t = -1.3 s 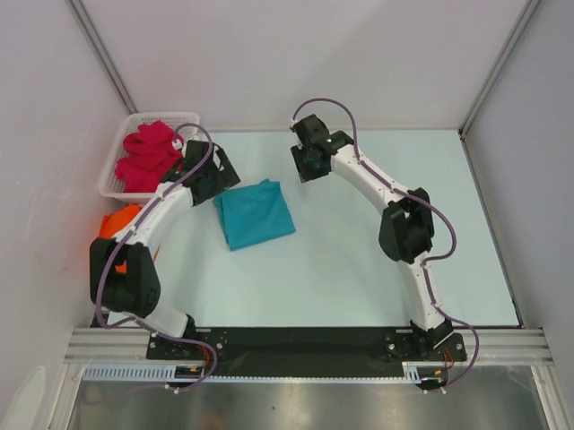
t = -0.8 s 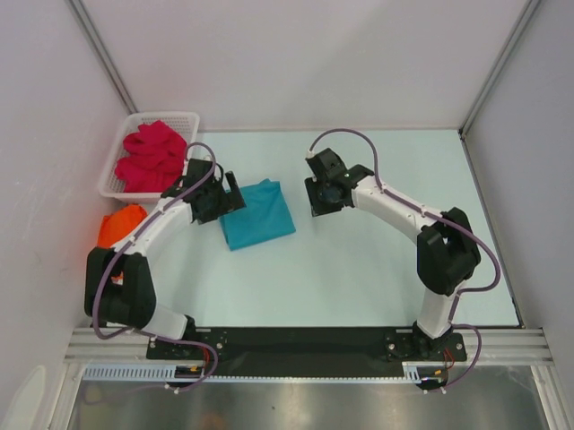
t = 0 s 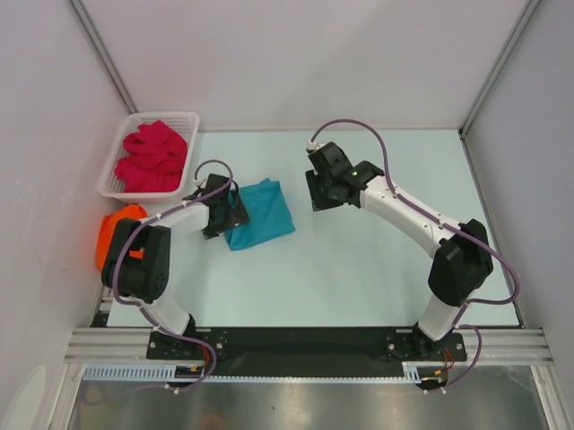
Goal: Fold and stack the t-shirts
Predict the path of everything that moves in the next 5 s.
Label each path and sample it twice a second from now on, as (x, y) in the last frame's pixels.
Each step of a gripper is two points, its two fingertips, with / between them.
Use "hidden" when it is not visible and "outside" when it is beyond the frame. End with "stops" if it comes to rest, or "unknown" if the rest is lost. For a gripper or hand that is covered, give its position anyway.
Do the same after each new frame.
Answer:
folded teal t-shirt: (255, 213) (263, 211) (226, 208) (179, 217) (148, 223) (143, 215) (148, 203) (144, 215) (141, 228) (141, 239) (142, 244)
robot's left gripper: (219, 234)/(244, 222) (245, 221)/(245, 221) (212, 212)/(212, 212) (154, 215)/(155, 215) (122, 226)/(123, 225) (130, 212)/(131, 212) (145, 194)/(146, 194) (133, 209)/(134, 208) (115, 227)/(116, 226) (97, 244)/(123, 221) (133, 237)/(154, 213)
robot's right gripper: (314, 207)/(322, 204) (318, 199)/(326, 197) (329, 191)/(337, 189) (332, 192)/(340, 190) (328, 188)/(335, 187) (322, 188)/(329, 186) (321, 185)/(327, 184) stops

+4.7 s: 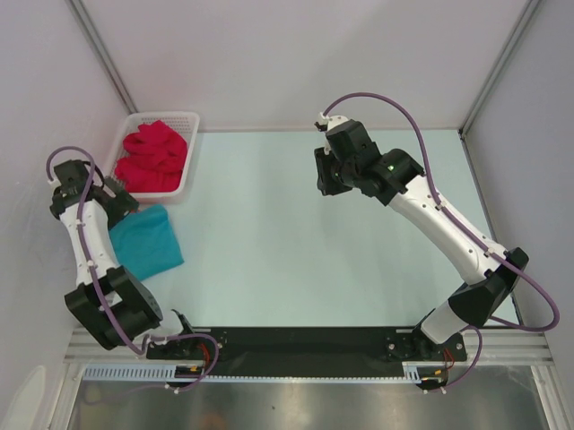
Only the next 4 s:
robot's left gripper: (109, 236)/(133, 212) (127, 238)/(148, 215) (114, 236)/(137, 214) (111, 191)/(138, 173) (199, 151)/(230, 153) (210, 178)/(239, 187) (224, 165)/(252, 173) (237, 162)/(262, 169) (243, 160)/(267, 166)
robot's right gripper: (319, 185)/(324, 184) (317, 186)/(323, 184) (306, 184)/(312, 183) (300, 188)/(305, 186) (304, 205)/(310, 203) (309, 232)/(315, 231) (308, 207)/(315, 206) (309, 201)/(316, 200) (311, 194)/(317, 194)

